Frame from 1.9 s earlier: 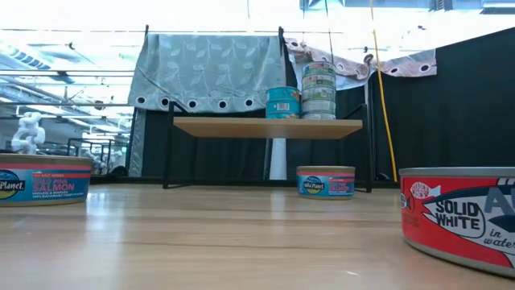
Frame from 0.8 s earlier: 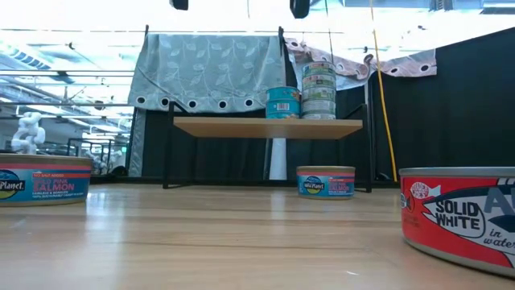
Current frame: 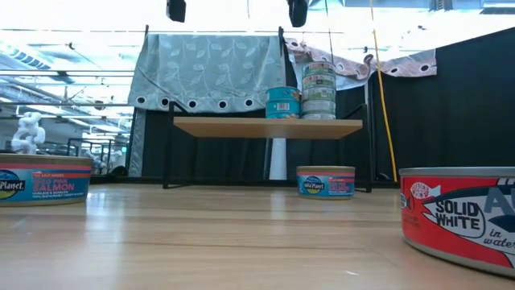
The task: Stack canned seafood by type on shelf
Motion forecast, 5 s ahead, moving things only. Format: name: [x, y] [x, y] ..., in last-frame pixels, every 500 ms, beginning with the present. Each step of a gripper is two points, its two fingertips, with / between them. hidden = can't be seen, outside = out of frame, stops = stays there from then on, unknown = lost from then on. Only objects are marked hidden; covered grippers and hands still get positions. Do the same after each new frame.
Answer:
red tuna can: hidden hidden [240, 23] [241, 89] [241, 107] [242, 110] [242, 114] [242, 117] stops
robot's left gripper: outside outside [236, 14]/[235, 23] [238, 80]/[233, 87] [240, 101]/[235, 109] [244, 100]/[238, 112] [244, 92]/[239, 106] [234, 99]/[232, 104] [223, 108]/[223, 109] [219, 117]/[219, 117] [226, 121]/[226, 121]
robot's right gripper: outside outside outside outside outside outside outside outside/[350, 1] stops

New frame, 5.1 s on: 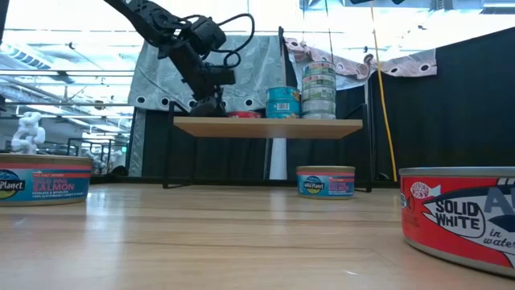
red tuna can: [487, 219] [487, 219] [487, 219] [487, 219] [487, 219] [486, 219] [480, 219] [474, 219] [475, 220] [486, 222] [491, 223]
robot's left gripper: [226, 120]/[226, 121] [225, 104]/[225, 104] [251, 13]/[251, 13] outside outside outside outside outside outside outside outside
robot's right gripper: outside/[351, 2] outside/[355, 0] outside/[417, 42] outside outside outside outside outside outside outside outside

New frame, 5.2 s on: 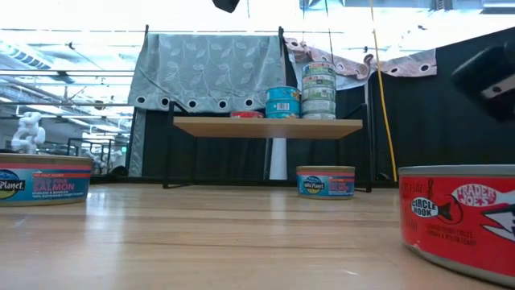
red tuna can: [491, 223] [487, 225] [503, 148] [509, 152] [513, 152] [513, 152] [509, 154] [487, 142] hidden hidden hidden
robot's left gripper: outside outside outside outside outside outside outside [306, 1]/outside outside outside outside
robot's right gripper: outside outside outside [496, 184]/[496, 184] outside outside/[468, 19] outside/[421, 119] outside/[465, 124] outside outside outside

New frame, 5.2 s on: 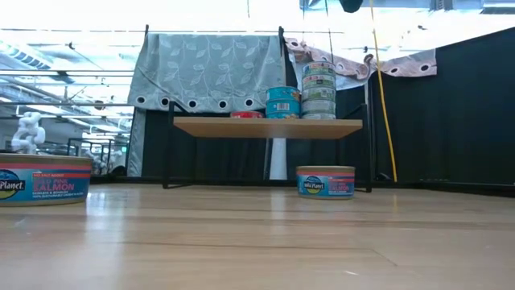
robot's left gripper: outside outside outside outside outside outside outside outside outside outside outside/[262, 2]

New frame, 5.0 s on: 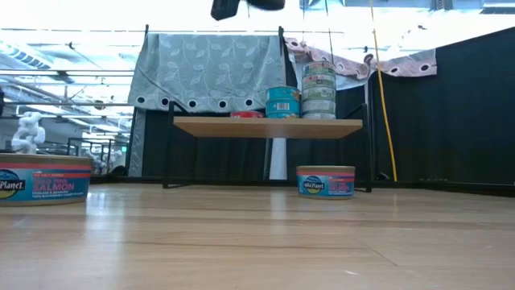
robot's left gripper: outside/[262, 2] [245, 72]/[241, 79] [244, 95]/[239, 103] [249, 93]/[244, 104] [251, 93]/[246, 103] [252, 88]/[250, 95] [240, 21]/[232, 12] outside outside outside outside
robot's right gripper: outside outside outside outside outside outside outside/[355, 26] outside/[352, 25] outside/[344, 37] outside/[330, 23] outside/[332, 22]

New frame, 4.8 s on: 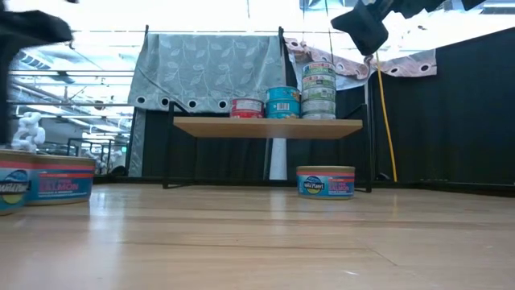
blue and pink salmon can: [0, 183] [2, 183] [2, 183] [19, 183] [37, 184] stops
robot's right gripper: outside/[331, 23] outside/[333, 25] outside/[332, 21] outside/[332, 21] outside/[334, 25] outside/[334, 26] outside/[337, 25] outside/[342, 36] outside/[343, 36] outside/[344, 37] outside/[345, 40]

